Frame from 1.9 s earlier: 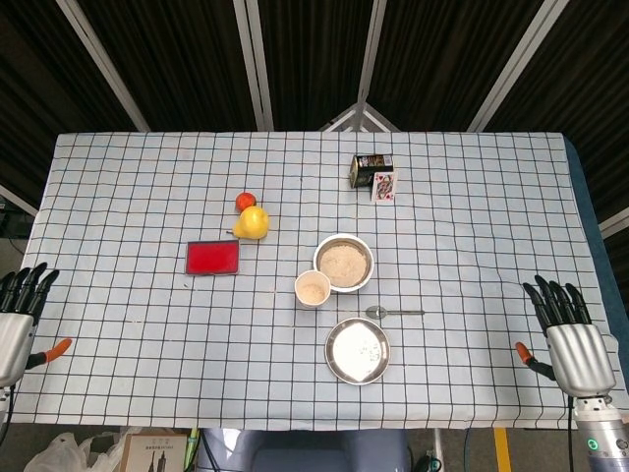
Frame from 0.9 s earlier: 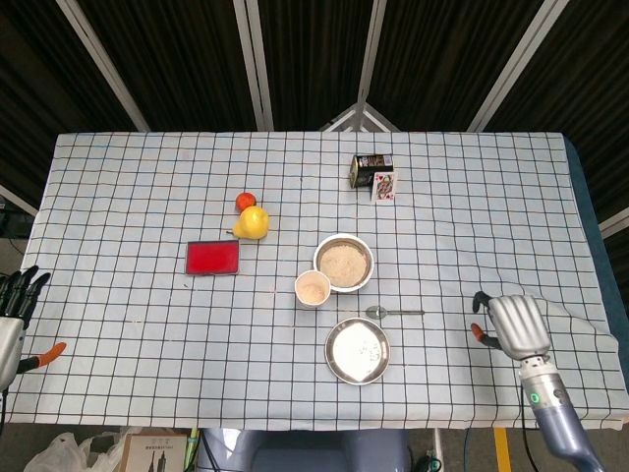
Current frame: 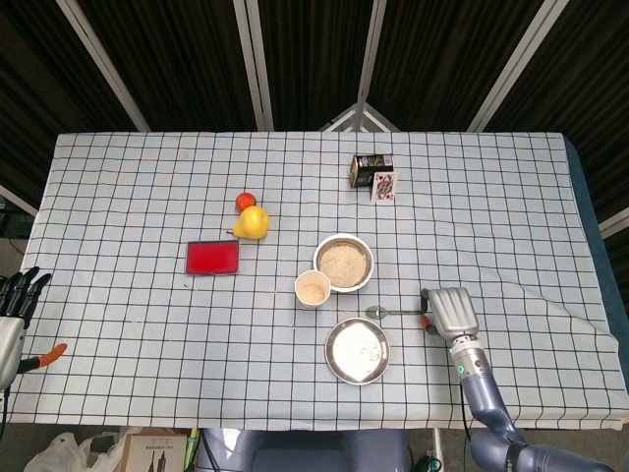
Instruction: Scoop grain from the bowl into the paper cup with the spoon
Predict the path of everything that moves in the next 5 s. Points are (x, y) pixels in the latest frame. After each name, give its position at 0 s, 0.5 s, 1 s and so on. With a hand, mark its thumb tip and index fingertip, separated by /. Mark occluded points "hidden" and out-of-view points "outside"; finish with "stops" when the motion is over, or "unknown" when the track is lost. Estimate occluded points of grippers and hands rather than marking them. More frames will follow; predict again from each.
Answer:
metal spoon: (392, 313) (392, 313) (392, 313) (392, 313) (392, 313) (392, 313) (391, 308) (395, 282) (386, 264) (371, 257) (368, 253)
right robot hand: (423, 317)/(424, 311) (422, 316)/(423, 309) (420, 316)/(419, 307) (418, 316)/(418, 307) (417, 316)/(416, 308) (416, 316)/(417, 311) (415, 313)/(416, 307) (422, 285)/(421, 278) (409, 265)/(407, 258) (387, 259)/(383, 250) (379, 255)/(372, 246)

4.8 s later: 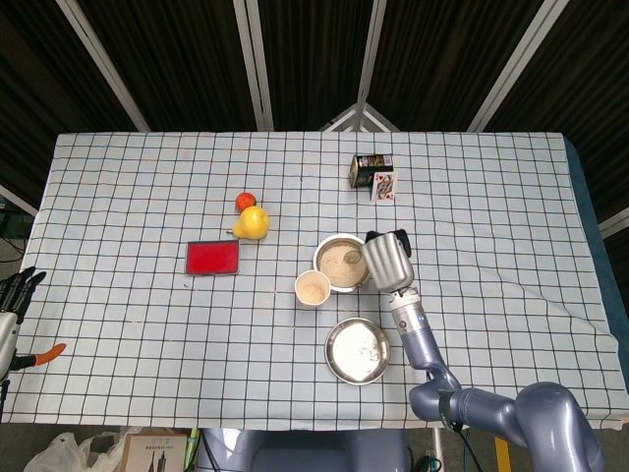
metal spoon: (367, 254) (371, 252) (370, 259) (364, 265) (362, 267) (368, 268) (371, 271) (371, 273) (368, 272) stops
right robot hand: (378, 256)/(372, 247) (379, 254)/(372, 245) (379, 261)/(372, 252) (372, 267)/(366, 259) (371, 269)/(365, 261) (383, 270)/(379, 262) (391, 274)/(389, 266) (392, 276)/(390, 268) (390, 276)/(387, 268) stops

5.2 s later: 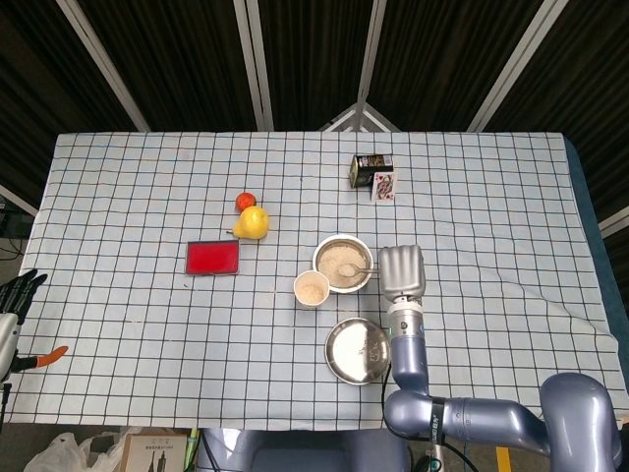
metal spoon: (366, 270) (357, 268) (345, 276) (337, 284) (330, 285) (325, 284) stops
right robot hand: (387, 274)/(384, 266) (380, 272)/(377, 264) (369, 279)/(366, 271) (359, 286)/(356, 278) (351, 286)/(346, 277) (343, 284)/(336, 274) (335, 283)/(327, 274) stops

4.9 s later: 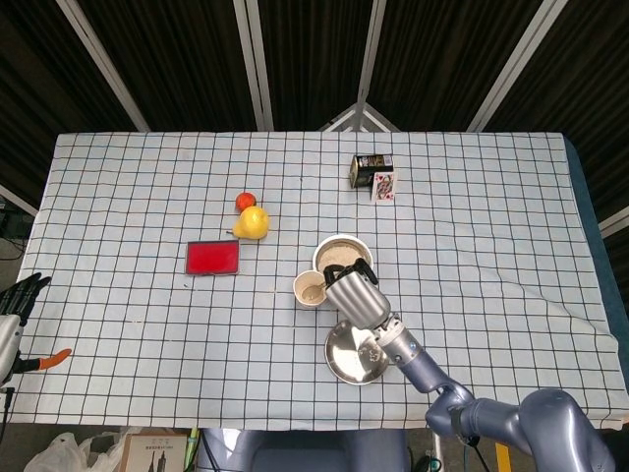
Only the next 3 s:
metal spoon: (322, 286) (316, 285) (320, 290) (342, 316) (364, 343) (368, 340) (369, 339)
right robot hand: (335, 283)/(328, 276) (329, 282)/(322, 275) (341, 286)/(335, 278) (365, 310)/(360, 302) (386, 336)/(381, 326) (397, 330)/(388, 314) (415, 321)/(399, 284)

